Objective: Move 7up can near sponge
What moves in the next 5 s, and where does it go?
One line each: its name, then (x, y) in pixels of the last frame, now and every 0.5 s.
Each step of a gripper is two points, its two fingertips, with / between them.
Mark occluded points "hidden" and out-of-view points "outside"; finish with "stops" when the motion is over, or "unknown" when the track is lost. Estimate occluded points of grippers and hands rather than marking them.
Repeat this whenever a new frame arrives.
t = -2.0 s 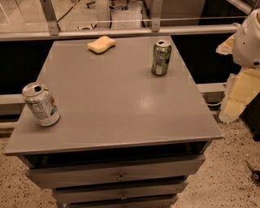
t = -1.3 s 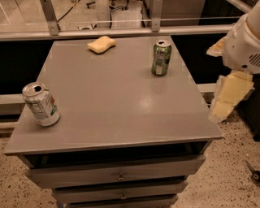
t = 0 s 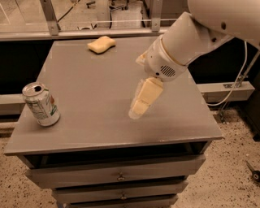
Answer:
silver 7up can: (41, 104) (41, 104) (41, 104) (41, 104) (41, 104) (41, 104) (41, 104) (56, 96) (83, 78) (95, 72) (94, 67)
robot gripper: (133, 117)/(137, 61) (110, 116)/(118, 62) (83, 113)/(96, 61) (55, 110)/(73, 59) (37, 113)/(57, 62) (30, 118)/(48, 72) (24, 114)/(40, 84) (40, 101)/(56, 78) (69, 80)/(84, 62) (80, 74)/(96, 57) (80, 69)/(96, 52)

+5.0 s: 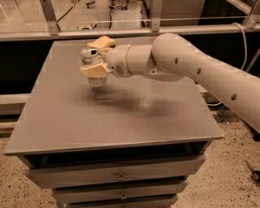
silver 7up can: (94, 67) (106, 42) (113, 28) (109, 28) (107, 32) (106, 37) (106, 39) (107, 41) (109, 41) (113, 40) (119, 42)
green soda can: hidden (161, 58) (161, 58) (161, 56) (168, 53) (186, 46) hidden hidden hidden hidden hidden
robot gripper: (80, 69)/(96, 52) (92, 44)/(108, 28) (101, 29)/(117, 15) (97, 28)/(112, 16) (95, 31)/(110, 22) (95, 35)/(110, 26) (94, 36)/(110, 28) (96, 39)/(111, 31) (98, 39)/(113, 30) (99, 40)/(117, 27) (100, 44)/(123, 23)

